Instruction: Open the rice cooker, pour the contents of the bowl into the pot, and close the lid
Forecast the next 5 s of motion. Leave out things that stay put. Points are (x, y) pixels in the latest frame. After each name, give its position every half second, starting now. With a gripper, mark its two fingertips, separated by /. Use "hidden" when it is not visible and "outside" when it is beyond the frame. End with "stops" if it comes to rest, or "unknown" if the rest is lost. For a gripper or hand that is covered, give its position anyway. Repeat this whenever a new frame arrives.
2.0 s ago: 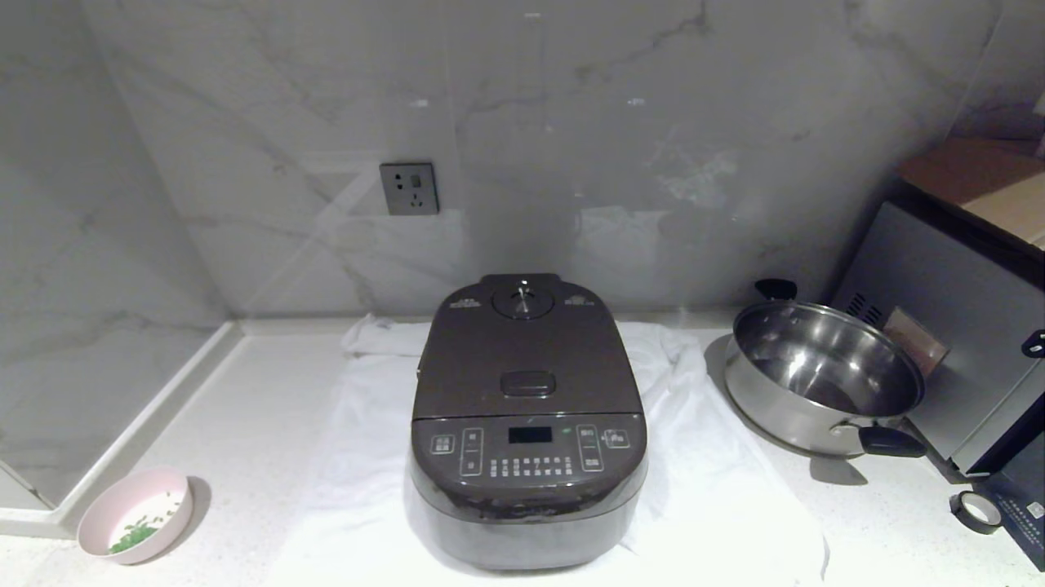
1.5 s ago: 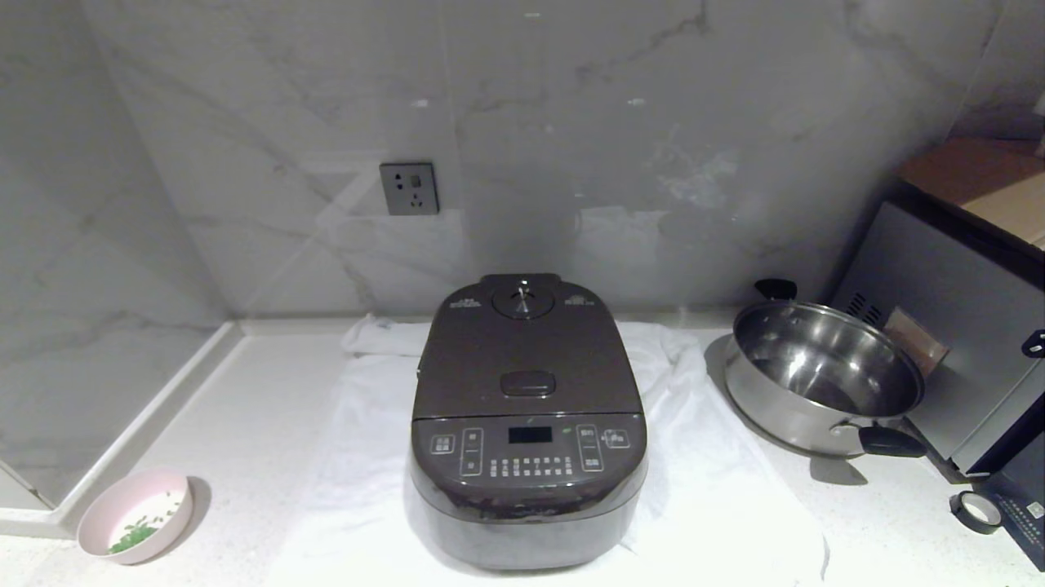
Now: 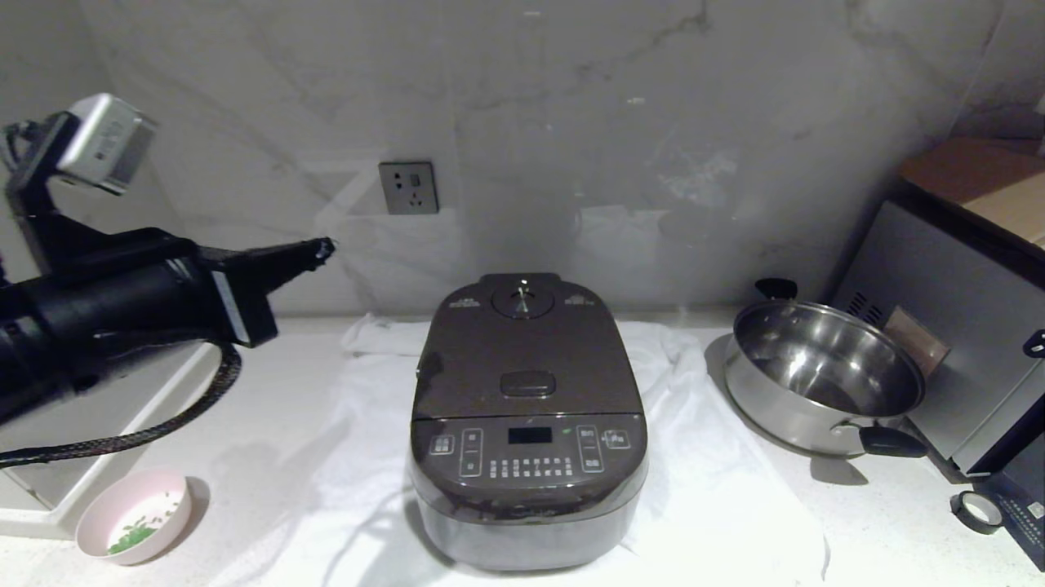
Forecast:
dark rice cooker lid: (526, 346) (526, 346) (526, 346) (526, 346) (526, 346) (526, 346) (526, 346) (526, 346) (526, 342) (527, 332) (527, 305)
robot's left gripper: (326, 252)/(328, 252) (467, 322)/(470, 323) (548, 401)/(551, 402) (569, 349)/(572, 350) (539, 367)/(541, 368) (531, 382)/(534, 384) (530, 392)/(533, 393) (531, 406)/(533, 407) (524, 389)/(526, 390) (518, 350)/(520, 351) (468, 282)/(471, 283)

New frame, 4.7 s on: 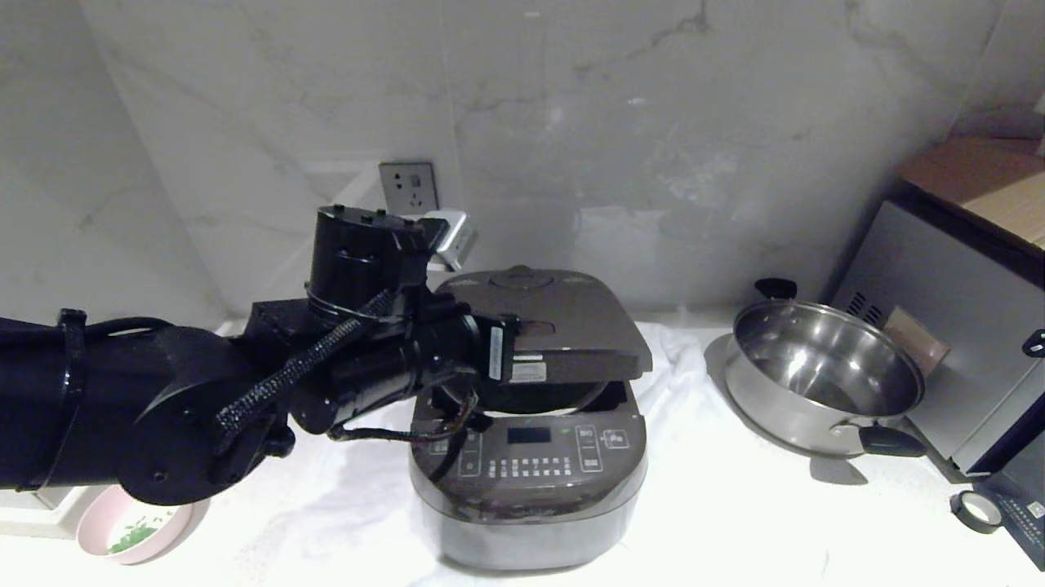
dark rice cooker lid: (527, 324) (527, 293) (524, 240) (522, 230) (522, 228) (522, 228) (522, 227) (522, 227) (522, 227) (522, 227) (521, 215)
robot's left gripper: (507, 329)/(510, 330) (448, 267)/(451, 267) (400, 198)/(403, 197) (345, 256)/(347, 256) (254, 332)/(257, 332) (175, 413)/(178, 414) (94, 474)/(97, 474) outside outside outside outside

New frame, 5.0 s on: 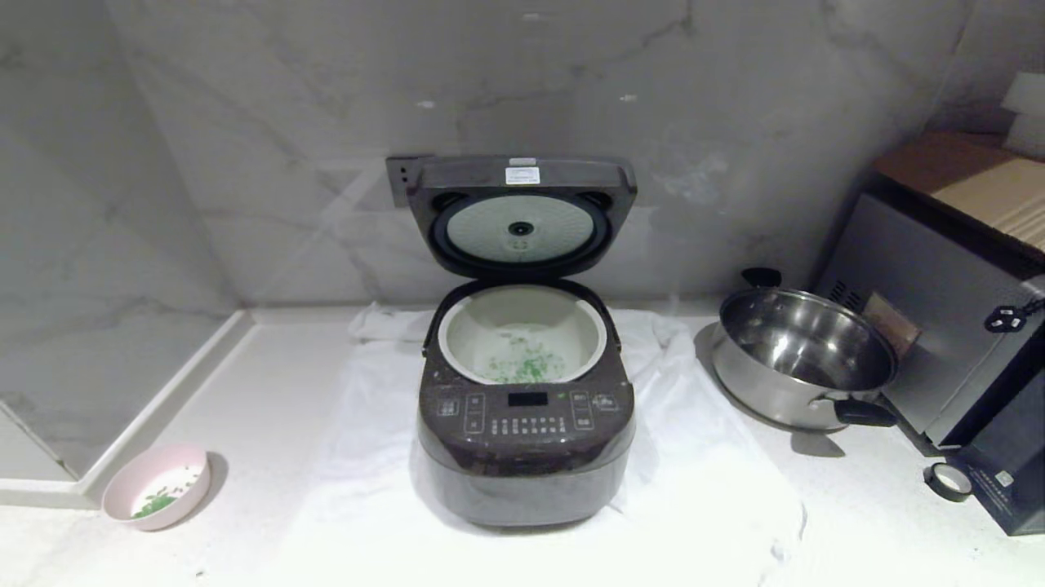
dark rice cooker lid: (521, 215) (518, 202) (677, 211) (848, 221) (992, 281) hidden hidden hidden hidden hidden hidden
chrome faucet handle: hidden hidden hidden (8, 416) (186, 346) (291, 311) (296, 311) (280, 330) stops
robot's left gripper: outside outside outside outside outside outside outside outside outside (9, 519)/(13, 519) (135, 374)/(139, 374)

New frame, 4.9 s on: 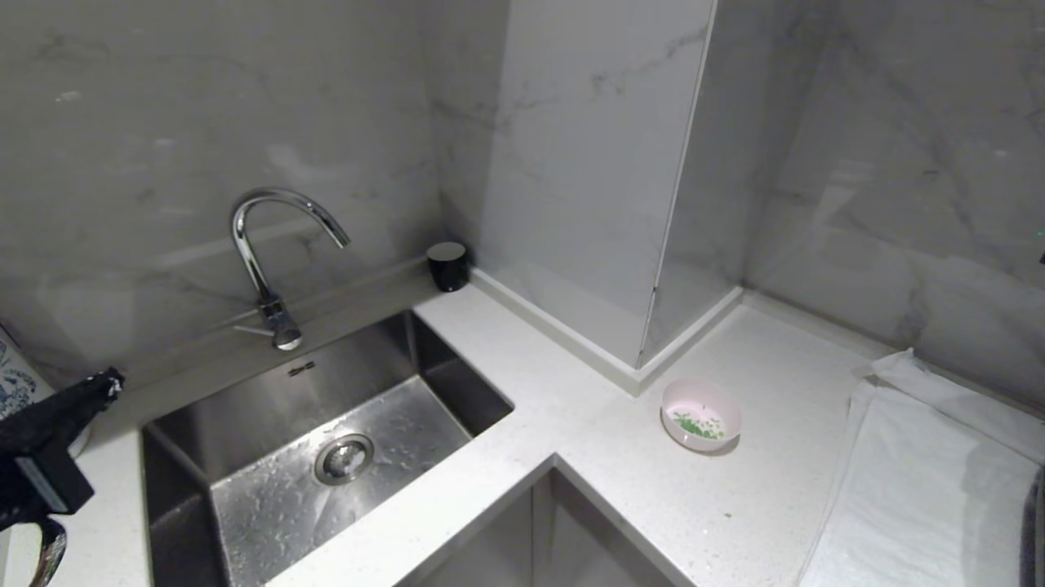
robot's left gripper: (118, 386)/(122, 386) (204, 342)/(207, 341) (250, 353)/(253, 352) (247, 352)/(250, 351) (239, 349)/(260, 340) (216, 351)/(264, 330) (213, 343)/(268, 317) (210, 344)/(268, 315) (221, 337)/(259, 318) (235, 330)/(241, 327) (232, 333)/(237, 330)

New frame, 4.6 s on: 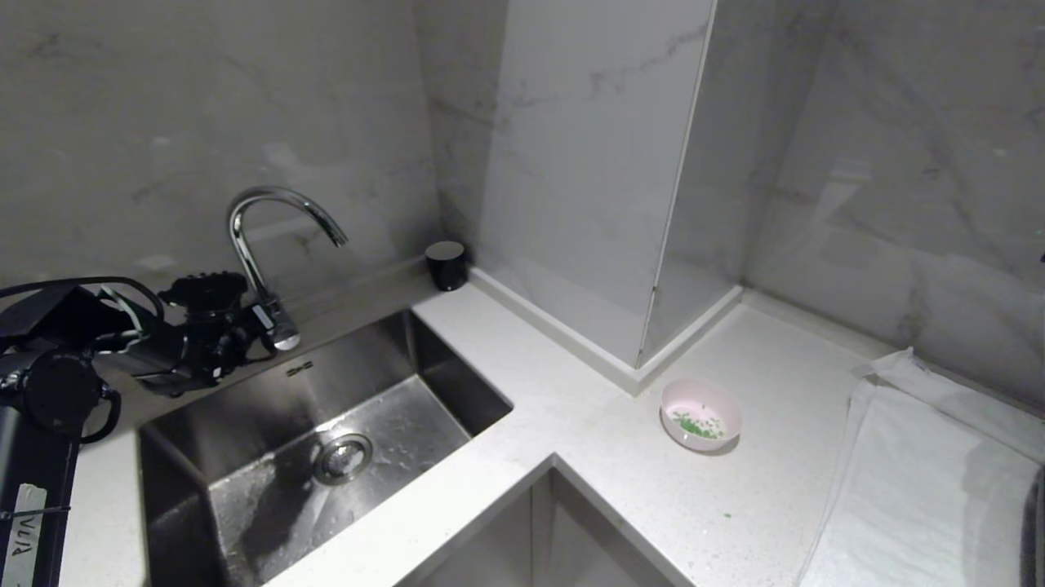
robot's left gripper: (234, 331)/(240, 328) (231, 334)/(237, 332) (233, 338)/(239, 335) (235, 339)/(240, 337) (230, 344)/(246, 335) (220, 349)/(262, 327) (216, 354)/(269, 323) (220, 380)/(281, 347) (246, 381)/(314, 355) (275, 386)/(347, 373) (248, 413)/(329, 409)

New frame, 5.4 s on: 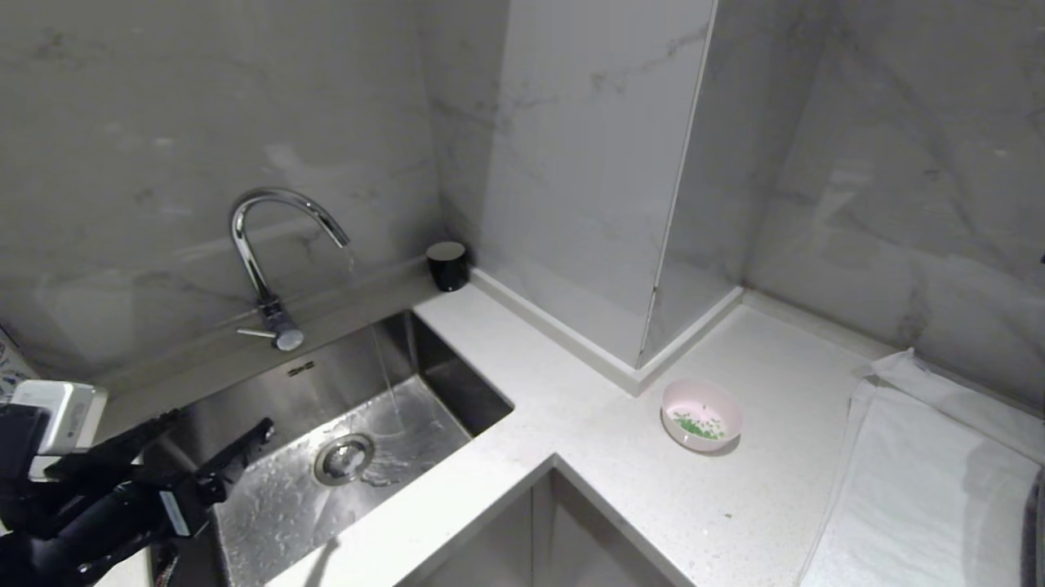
robot's left gripper: (170, 422)/(264, 428) (97, 474)/(122, 476) (26, 558)/(30, 558) outside outside stops
robot's right gripper: outside outside outside outside outside outside outside (887, 398)/(889, 398) (749, 395)/(750, 395) (697, 430)/(711, 428) (666, 422)/(709, 415)

